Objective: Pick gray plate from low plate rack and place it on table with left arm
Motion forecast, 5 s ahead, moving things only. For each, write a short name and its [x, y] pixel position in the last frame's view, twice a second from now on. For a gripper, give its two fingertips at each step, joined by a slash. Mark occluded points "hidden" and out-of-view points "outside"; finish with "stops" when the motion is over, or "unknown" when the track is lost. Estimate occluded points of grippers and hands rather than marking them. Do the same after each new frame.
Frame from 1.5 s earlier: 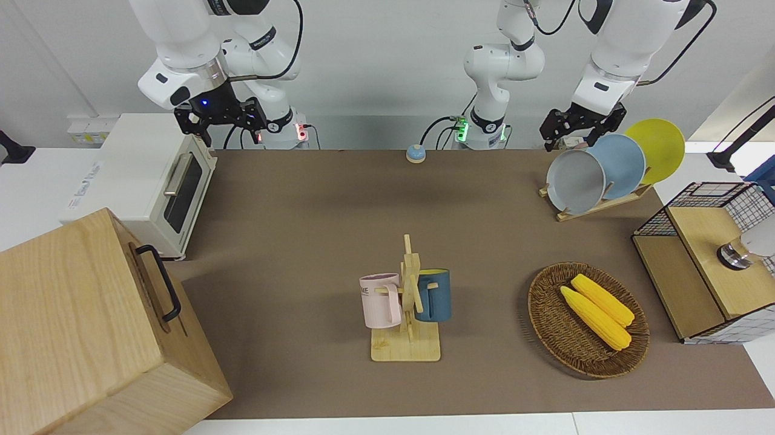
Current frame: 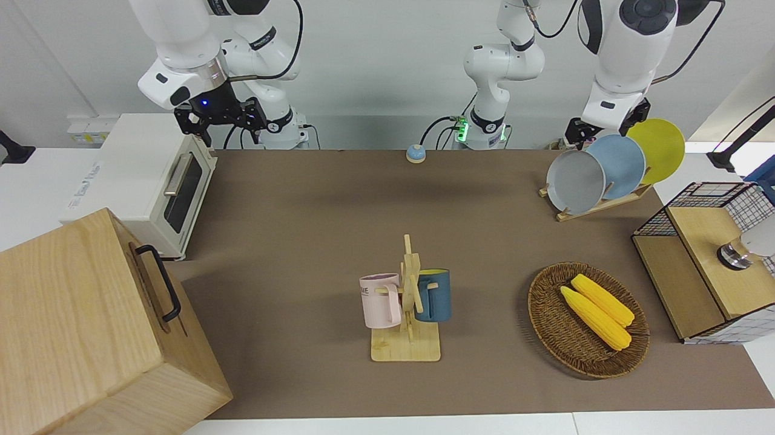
gray plate: [575, 182] [575, 182] [575, 182] [575, 182] [576, 182] [577, 180] [583, 172] [588, 161] [585, 147] [551, 153] [519, 168]
robot's left gripper: [580, 146]/[620, 133] [599, 159]/[637, 144] [593, 169]/[627, 157] [591, 172]/[610, 165] [591, 171]/[598, 169] [591, 170]/[596, 169] [597, 163]/[601, 162] [613, 147]/[618, 145] [611, 132]/[616, 131] [573, 142]/[577, 142] [536, 162]/[540, 162]

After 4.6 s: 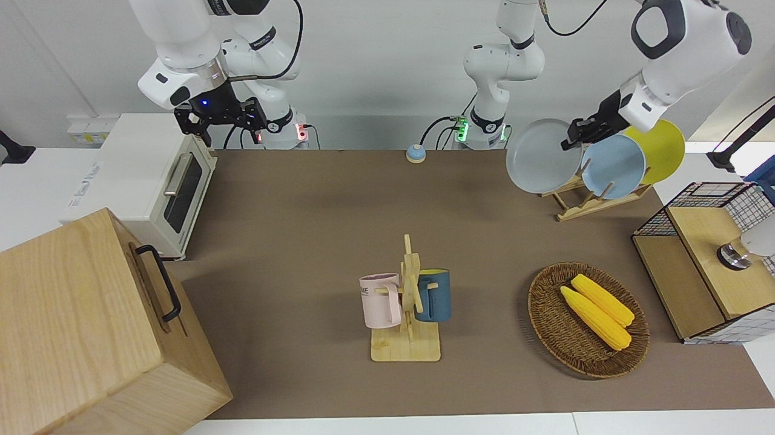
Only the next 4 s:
gray plate: [542, 156] [513, 172] [490, 192] [474, 199] [466, 204] [459, 209] [452, 214] stops
robot's left gripper: [564, 147]/[568, 147] [532, 167]/[536, 167] [508, 188]/[512, 188] [492, 195]/[496, 195] [488, 197]/[492, 197] [490, 197]/[514, 197] [524, 185]/[555, 185] [548, 167]/[583, 166] [567, 148]/[605, 147]

